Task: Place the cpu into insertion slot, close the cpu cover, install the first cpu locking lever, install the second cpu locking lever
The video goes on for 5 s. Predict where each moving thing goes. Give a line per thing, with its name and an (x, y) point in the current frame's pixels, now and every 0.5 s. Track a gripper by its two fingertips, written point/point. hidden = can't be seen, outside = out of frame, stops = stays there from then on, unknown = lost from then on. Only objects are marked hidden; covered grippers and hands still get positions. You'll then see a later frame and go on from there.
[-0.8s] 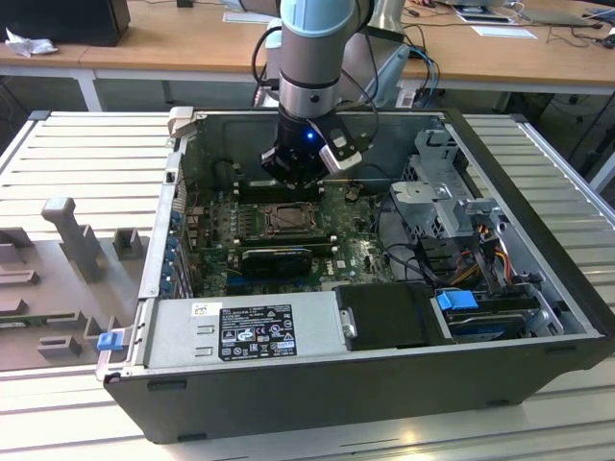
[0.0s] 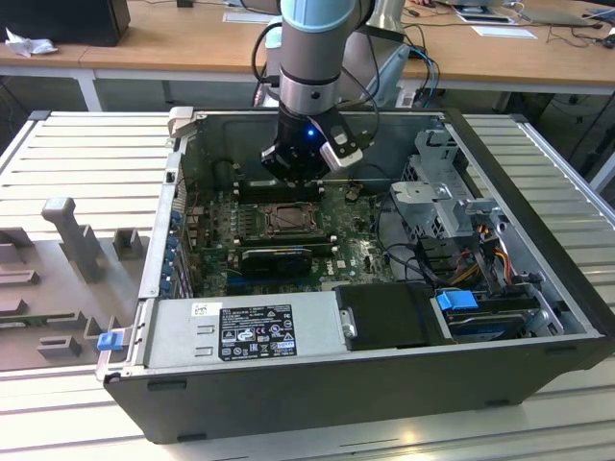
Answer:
metal cpu locking lever: (289, 222) (289, 222) (289, 222) (289, 222) (289, 222) (289, 222) (289, 222) (288, 227) (287, 232) stops
gripper: (298, 197)/(297, 197) (298, 197)/(298, 197) (299, 191)/(298, 191) (300, 197)/(300, 197) (302, 207)/(301, 207) (302, 215)/(301, 215) (302, 223)/(301, 223) (289, 224)/(288, 224) (277, 232)/(277, 232) (271, 235)/(270, 235) (269, 237)/(268, 237)

